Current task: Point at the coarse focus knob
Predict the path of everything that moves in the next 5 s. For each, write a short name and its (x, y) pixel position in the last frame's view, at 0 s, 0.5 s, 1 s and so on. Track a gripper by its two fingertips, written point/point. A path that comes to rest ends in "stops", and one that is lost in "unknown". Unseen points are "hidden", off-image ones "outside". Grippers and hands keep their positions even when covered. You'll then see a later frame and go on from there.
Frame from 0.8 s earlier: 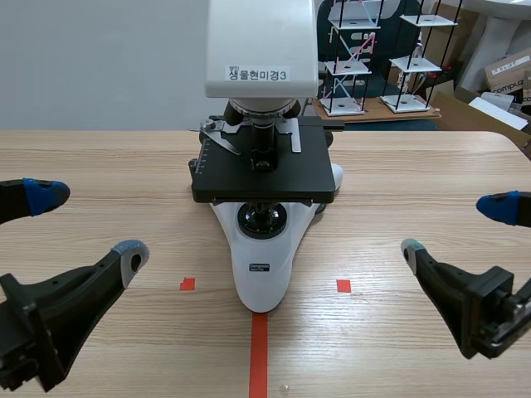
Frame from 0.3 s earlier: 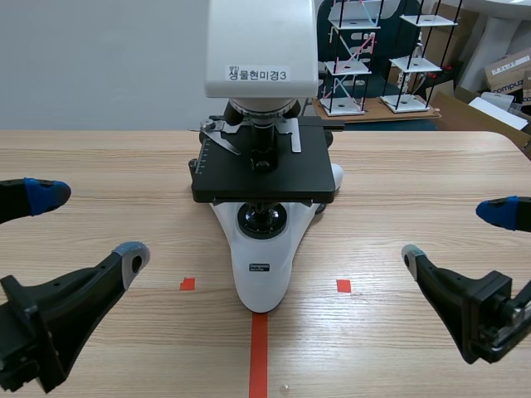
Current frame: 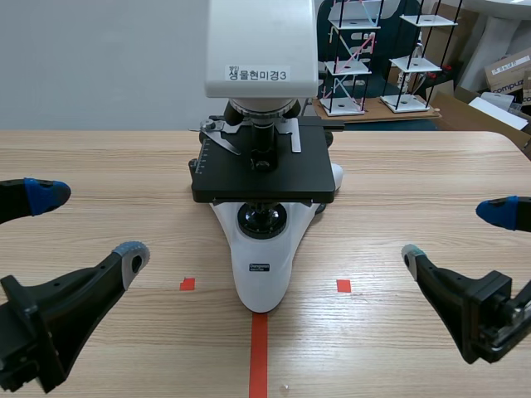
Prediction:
robot's right gripper: (418, 252)/(487, 211) (418, 252)/(487, 211) (418, 251)/(487, 210) (418, 251)/(487, 210) (452, 213)/(489, 194) (506, 71)/(507, 71) outside outside (392, 33)/(392, 33) (381, 46)/(382, 46) (381, 45)/(381, 45)

